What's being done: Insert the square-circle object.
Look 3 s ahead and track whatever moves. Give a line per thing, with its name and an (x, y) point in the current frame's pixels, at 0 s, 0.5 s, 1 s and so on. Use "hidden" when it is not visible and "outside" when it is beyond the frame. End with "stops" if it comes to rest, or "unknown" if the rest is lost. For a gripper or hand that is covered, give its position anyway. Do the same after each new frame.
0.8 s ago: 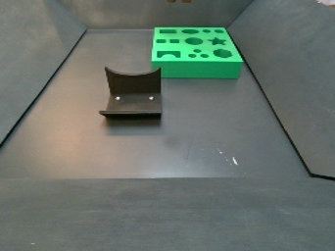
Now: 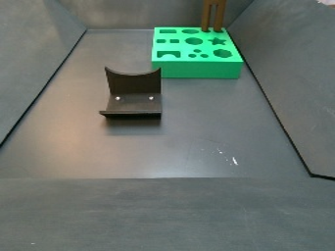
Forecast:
brown square-circle peg: (214, 9) (217, 10) (218, 11) (218, 12) stops

